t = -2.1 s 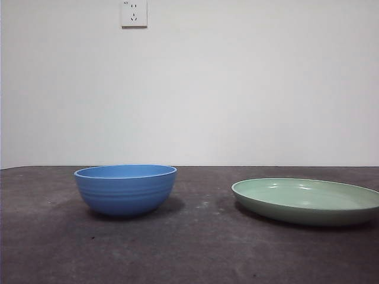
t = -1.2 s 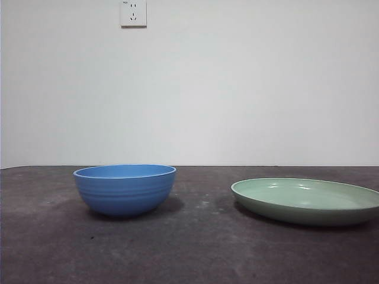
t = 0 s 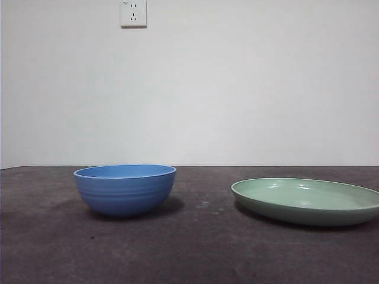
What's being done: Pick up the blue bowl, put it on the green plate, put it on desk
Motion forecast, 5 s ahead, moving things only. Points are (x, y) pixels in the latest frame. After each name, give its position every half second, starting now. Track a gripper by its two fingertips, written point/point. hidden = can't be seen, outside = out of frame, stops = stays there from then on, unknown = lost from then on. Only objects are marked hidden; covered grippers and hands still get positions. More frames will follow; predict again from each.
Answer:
blue bowl: (125, 191) (125, 191) (125, 191) (125, 191) (125, 191) (125, 191) (125, 191) (125, 191) (125, 191) (134, 171) (162, 127)
left gripper: outside outside outside outside outside (37, 83)/(81, 57) (60, 134)/(103, 121) (67, 174)/(108, 167) (78, 179)/(95, 179) (92, 161)/(100, 161) (118, 119)/(126, 119)

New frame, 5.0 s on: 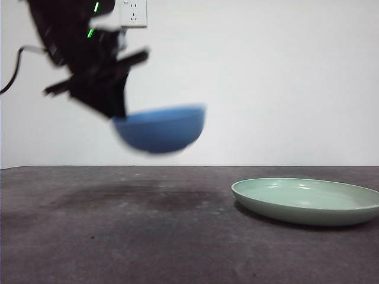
blue bowl: (159, 129) (221, 91) (277, 137) (298, 173) (300, 182) (305, 186) stops
left gripper: (115, 120)/(123, 121) (175, 90)/(183, 88) (229, 133)/(236, 131) (251, 166)/(258, 165) (252, 175)/(260, 173) (244, 166)/(272, 161) (228, 102)/(255, 93) outside outside outside (41, 33)/(66, 0)

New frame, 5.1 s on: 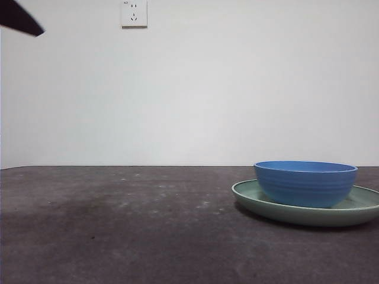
blue bowl: (305, 186) (305, 186) (305, 186) (305, 186) (305, 186) (305, 186) (297, 166) (256, 129) (198, 140) (179, 178) (177, 186)
green plate: (307, 202) (307, 202) (307, 202) (307, 202) (307, 202) (307, 202) (300, 183) (258, 146) (197, 158) (178, 197) (176, 202)
left gripper: (41, 33)/(66, 0) (52, 25)/(71, 0) stops
right gripper: outside outside outside (370, 128)/(378, 139) (364, 180)/(378, 190) (366, 197)/(377, 203) (357, 176)/(365, 179) (315, 138)/(320, 141) (258, 150)/(263, 153) (238, 180)/(246, 186) (232, 172)/(249, 184)

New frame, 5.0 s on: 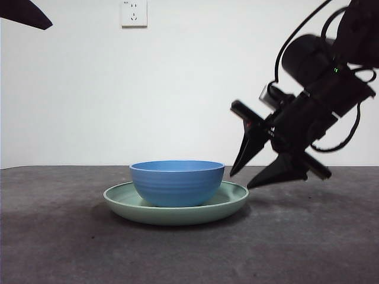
left gripper: (50, 26)/(70, 0) (50, 26)/(70, 0) (49, 27)/(69, 0) (47, 28)/(67, 0) (47, 25)/(65, 0) (51, 11)/(55, 0) (52, 8)/(55, 1) (52, 8)/(55, 1) outside outside outside
right gripper: (231, 175)/(248, 188) (271, 92)/(290, 106) (301, 38)/(319, 57) outside outside outside outside outside outside outside outside

